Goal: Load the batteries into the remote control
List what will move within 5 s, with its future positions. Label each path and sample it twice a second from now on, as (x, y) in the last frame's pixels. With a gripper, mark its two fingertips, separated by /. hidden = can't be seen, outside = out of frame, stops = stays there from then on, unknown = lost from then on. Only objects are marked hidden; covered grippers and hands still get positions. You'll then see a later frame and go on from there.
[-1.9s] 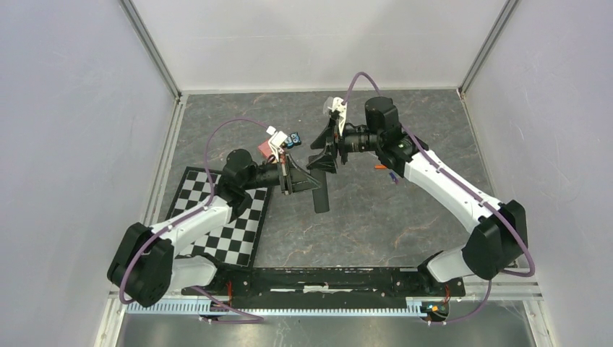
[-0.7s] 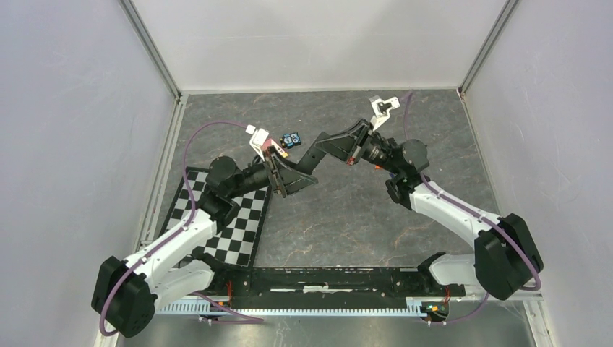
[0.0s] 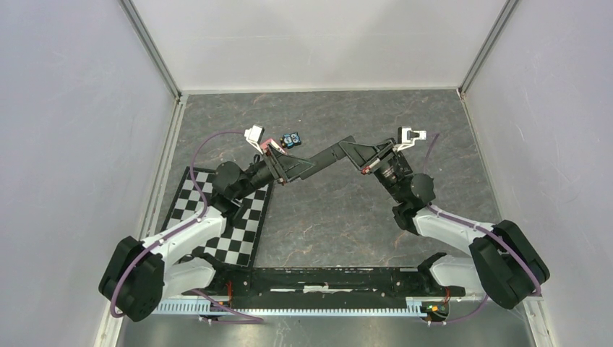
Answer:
black remote control: (324, 159) (322, 160) (320, 173) (317, 184) (315, 189) (314, 196) stops
black battery cover: (342, 148) (342, 150) (338, 167) (334, 180) (331, 189) (328, 198) (328, 200) stops
robot's left gripper: (315, 163)/(316, 161) (318, 162)/(319, 161) (317, 183)/(318, 182) (311, 193)/(313, 192) (309, 190)/(311, 191) (307, 197)/(309, 197) stops
robot's right gripper: (340, 142)/(340, 142) (339, 142)/(339, 142) (342, 173)/(343, 174) (335, 184)/(344, 184) (328, 198)/(340, 180) (320, 208)/(327, 185) (318, 204)/(321, 192) (323, 208)/(326, 193) (323, 212)/(326, 195) (320, 209)/(321, 199) (326, 206)/(327, 196)

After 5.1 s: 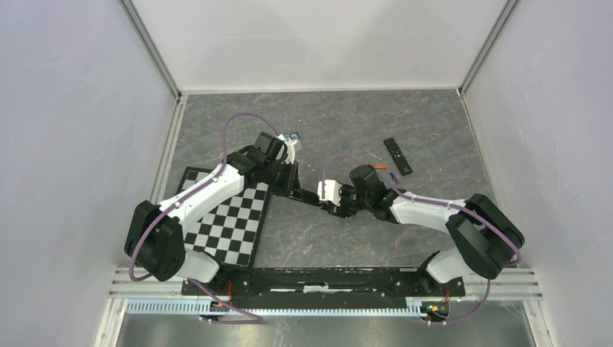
black remote control: (310, 198) (307, 195) (304, 192) (309, 190) (313, 172) (307, 159) (305, 155) (294, 160) (290, 167) (293, 170) (295, 172)
robot's left gripper: (301, 198)/(303, 198) (293, 196)/(296, 196) (300, 194)/(302, 194) (304, 195)/(305, 196) (299, 173)/(313, 177) (305, 154)/(312, 155) (305, 153)/(311, 153) (298, 155)/(299, 154) (293, 161)/(294, 161) (296, 164)/(297, 164) (298, 166)/(299, 166)
robot's right gripper: (331, 211)/(332, 197) (329, 210)/(332, 190) (316, 205)/(320, 177) (314, 201)/(315, 190) (313, 182)/(318, 172) (303, 171)/(308, 163) (301, 176)/(307, 169) (305, 180)/(320, 162) (356, 150)/(376, 147) (381, 165)/(395, 163) (393, 177)/(402, 176)

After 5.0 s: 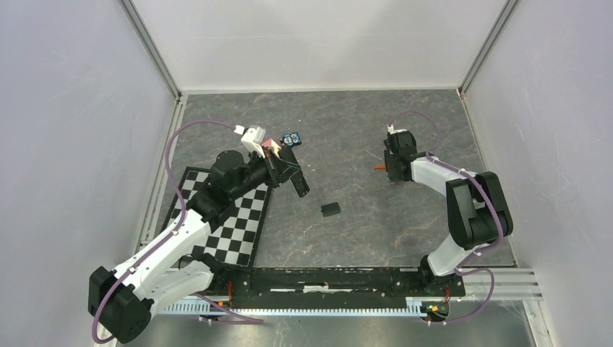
black remote control: (295, 173) (295, 173) (297, 172) (300, 168) (304, 159) (305, 158) (305, 158) (304, 156) stops
blue and purple battery: hidden (395, 178) hidden hidden (330, 168) (318, 169) (315, 171) stops
robot's left gripper: (298, 166)/(299, 166) (298, 166)/(299, 166) (298, 166)/(299, 166) (305, 162)/(305, 162) (308, 152)/(308, 152) (309, 151)/(309, 151) (309, 150)/(309, 150) stops
robot's right gripper: (393, 177)/(402, 176) (392, 175)/(395, 174) (393, 176)/(393, 176) (346, 156)/(346, 156) (326, 167)/(326, 167) (316, 166)/(316, 166) (314, 168)/(314, 168) (312, 172)/(315, 165) (314, 166)/(315, 165) (313, 167)/(316, 162) (313, 159)/(328, 149)

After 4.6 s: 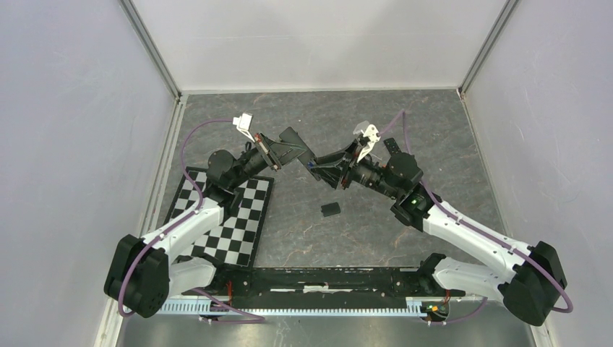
robot's right gripper: (312, 166)/(317, 159) (315, 157)/(331, 150) (310, 162)/(318, 167) (304, 155)/(310, 160) (301, 157)/(305, 159) (302, 157)/(304, 158) (307, 153)/(310, 154) (317, 157)/(319, 156) (318, 163)/(320, 162) (317, 168)/(322, 166) (321, 166)/(325, 164)

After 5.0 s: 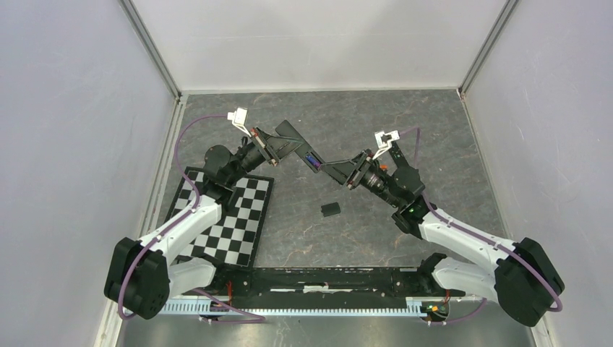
black remote control: (300, 147) (299, 147) (299, 148) (301, 154) (306, 165) (316, 179) (315, 182) (306, 177) (292, 169) (282, 168) (287, 172)
blue and purple battery: (313, 161) (312, 161) (312, 162) (312, 169) (312, 175) hidden (321, 196) hidden hidden hidden hidden
robot's left gripper: (303, 139)/(303, 139) (303, 140)/(303, 140) (303, 141)/(303, 141) (303, 143)/(304, 143) (307, 160)/(308, 160) (317, 174)/(319, 174) (314, 176)/(315, 176) (313, 176)/(314, 176) (293, 160)/(295, 160) (280, 159)/(281, 159) (282, 162)/(283, 162)
robot's right gripper: (321, 165)/(325, 164) (320, 163)/(325, 161) (318, 161)/(320, 161) (316, 161)/(321, 160) (320, 169)/(333, 161) (338, 190)/(351, 188) (335, 194)/(348, 192) (331, 199)/(342, 197) (325, 193)/(332, 192) (328, 195)/(329, 195) (332, 191)/(332, 191)

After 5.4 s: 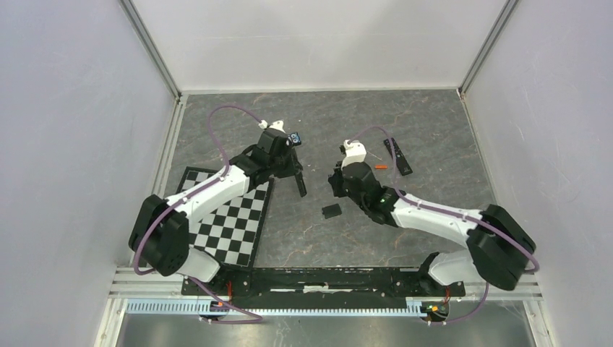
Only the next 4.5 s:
black remote control: (298, 175) (318, 161) (327, 153) (327, 150) (325, 152) (323, 153) (319, 152) (315, 155) (312, 153) (309, 151)
blue and purple battery: hidden (334, 165) (336, 161) (335, 162) (333, 165) (330, 167) (326, 166) (323, 169) (320, 166) (318, 165)
robot's left gripper: (299, 168)/(301, 168) (326, 154)/(326, 153) (333, 146)/(333, 145) (332, 144)/(333, 143) (331, 145)/(331, 145) (328, 146)/(328, 146) (323, 145)/(324, 144) (319, 147)/(320, 146) (317, 146)/(318, 146) (314, 143)/(314, 142)
robot's right gripper: (331, 178)/(331, 178) (337, 157)/(337, 157) (336, 155)/(336, 155) (335, 160)/(335, 160) (334, 165)/(334, 165) (330, 167)/(330, 167) (326, 167)/(326, 167) (322, 170)/(322, 170) stops

